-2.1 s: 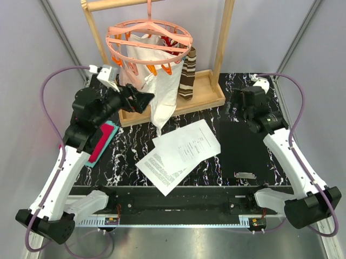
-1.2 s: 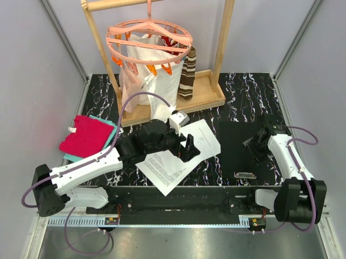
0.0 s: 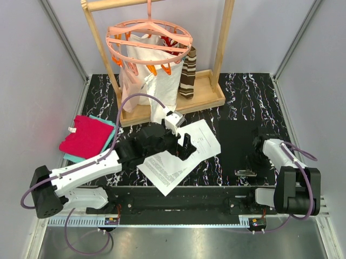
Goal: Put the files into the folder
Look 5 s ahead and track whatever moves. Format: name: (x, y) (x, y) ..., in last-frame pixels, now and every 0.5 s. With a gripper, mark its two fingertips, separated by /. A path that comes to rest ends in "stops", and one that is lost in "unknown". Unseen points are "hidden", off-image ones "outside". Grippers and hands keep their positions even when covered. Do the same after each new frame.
black clipboard folder: (243, 148) (239, 143) (231, 137) (224, 137) (224, 137) (224, 137) (224, 137) (227, 137) (233, 131) (240, 129) (240, 129)
white sheet with sparse text: (187, 146) (187, 146) (184, 147) (176, 150) stops
white sheet with dense text: (172, 161) (172, 161) (169, 161) (157, 161) stops
robot's left gripper: (181, 137)/(196, 148) (189, 146)/(203, 154) (180, 152)/(194, 156) (164, 155)/(179, 158) (170, 148)/(185, 152) (172, 148)/(186, 153) (174, 147)/(188, 151) (183, 138)/(198, 142) (184, 148)/(198, 150) (181, 150)/(194, 152) (180, 148)/(193, 151)
robot's right gripper: (248, 170)/(249, 171) (250, 163)/(250, 163) (253, 148)/(253, 148) (241, 137)/(241, 137) (244, 143)/(255, 155) (243, 148)/(249, 154) (243, 152)/(247, 156) (250, 152)/(253, 154) (262, 135)/(266, 136) (268, 135)/(269, 135) (240, 99)/(251, 105)

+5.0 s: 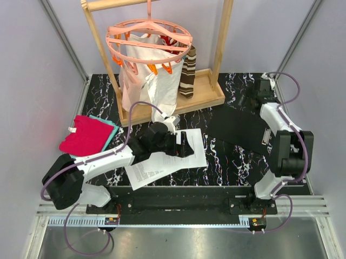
black clipboard folder: (240, 129) (240, 129) (240, 129) (240, 129) (240, 131) (241, 138) (243, 145) (243, 146) (243, 146) (241, 147) (236, 145)
robot's left gripper: (180, 149)/(193, 152) (178, 149)/(191, 153) (179, 148)/(192, 152) (179, 149)/(192, 152) (178, 147)/(192, 151) (179, 148)/(192, 152) (186, 150)/(199, 154) (203, 161)/(215, 167) (200, 157)/(214, 162) (202, 148)/(213, 150) (202, 139)/(212, 140)
robot's right gripper: (243, 104)/(255, 110) (232, 100)/(235, 102) (227, 107)/(230, 108) (226, 113)/(230, 116) (227, 101)/(230, 104) (227, 114)/(229, 116) (225, 124)/(239, 129) (268, 126)/(283, 135) (262, 129)/(275, 138) (260, 133)/(271, 143) (255, 136)/(266, 147)

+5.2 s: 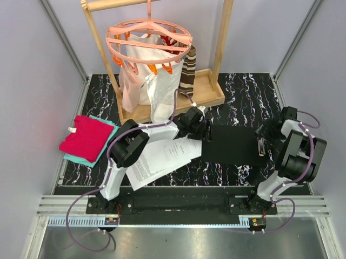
white sheet with sparse text: (169, 146) (169, 146) (169, 146) (169, 146) (168, 147) (166, 148) (163, 149) (161, 149) (160, 149) (162, 152) (166, 150)
robot's left gripper: (200, 138)/(211, 139) (185, 133)/(200, 137) (158, 150)/(172, 149) (154, 154)/(167, 150) (155, 153)/(168, 149) (156, 152)/(169, 148) (160, 151)/(173, 146) (161, 151)/(173, 145) (160, 152)/(172, 147) (160, 152)/(172, 148) (158, 154)/(171, 150)
robot's right gripper: (255, 136)/(266, 147) (236, 118)/(251, 126) (186, 128)/(199, 128) (183, 134)/(197, 132) (177, 135)/(191, 135) (178, 140)/(192, 140) (179, 142)/(194, 144) (172, 142)/(187, 145) (170, 140)/(183, 145) (169, 135)/(181, 140) (177, 142)/(178, 142)

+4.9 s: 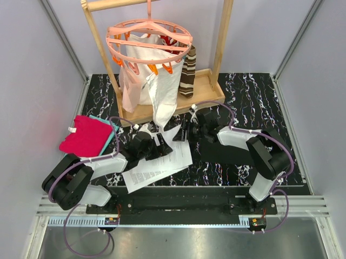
black clipboard folder: (234, 145) (234, 145) (234, 145) (234, 145) (234, 145) (230, 145) (214, 142) (208, 142) stops
white sheet with sparse text: (161, 152) (178, 146) (214, 141) (224, 142) (222, 143) (217, 142) (207, 141) (203, 141) stops
robot's left gripper: (159, 153)/(172, 149) (163, 141)/(177, 140) (184, 143)/(198, 144) (206, 143)/(219, 143) (207, 145)/(220, 144) (201, 142)/(215, 142) stops
robot's right gripper: (174, 140)/(180, 141) (198, 138)/(198, 138) (239, 137)/(239, 137) (244, 135)/(262, 136) (258, 131)/(275, 139) (248, 133)/(262, 143) (229, 131)/(242, 140) (234, 137)/(243, 142) (232, 145)/(239, 148) (232, 145)/(235, 146) (233, 145)/(234, 145)

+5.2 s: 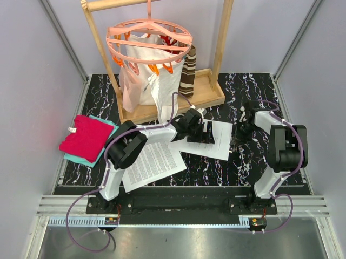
robot's left gripper: (201, 141)/(214, 142) (201, 142)/(214, 142) (201, 142)/(214, 143) (201, 142)/(214, 143) (202, 143)/(215, 145) (197, 138)/(211, 139) (191, 138)/(205, 138) (193, 137)/(207, 137) (195, 138)/(209, 137) (199, 138)/(213, 137) (200, 137)/(214, 136)
robot's right gripper: (233, 145)/(234, 145) (227, 140)/(237, 144) (231, 139)/(239, 142) (233, 142)/(239, 144) stops

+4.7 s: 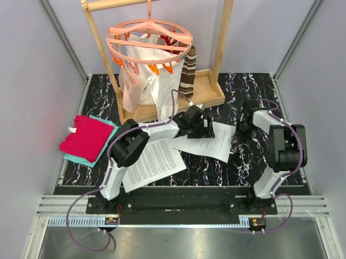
white sheet with sparse text: (203, 140) (203, 139) (204, 138) (204, 138) (205, 139) (211, 141) stops
white sheet with dense text: (151, 162) (151, 162) (151, 162) (151, 162) (151, 162) (151, 162) (151, 162) (151, 162) (150, 163) (145, 163) (143, 163)
robot's left gripper: (200, 138)/(214, 137) (199, 137)/(213, 136) (201, 136)/(215, 136) (202, 136)/(215, 137) (202, 136)/(217, 138) (204, 139)/(219, 142) (157, 140)/(173, 138) (145, 153)/(160, 147) (139, 159)/(153, 150) (135, 161)/(149, 151) (134, 162)/(148, 152)
robot's right gripper: (235, 144)/(235, 144) (234, 143)/(234, 143) (234, 143)/(234, 143) (234, 143)/(234, 143) (230, 142)/(237, 144) (235, 140)/(246, 143) (219, 127)/(234, 129) (173, 155)/(184, 155) (176, 163)/(186, 164) (164, 162)/(174, 162) (157, 159)/(169, 160)

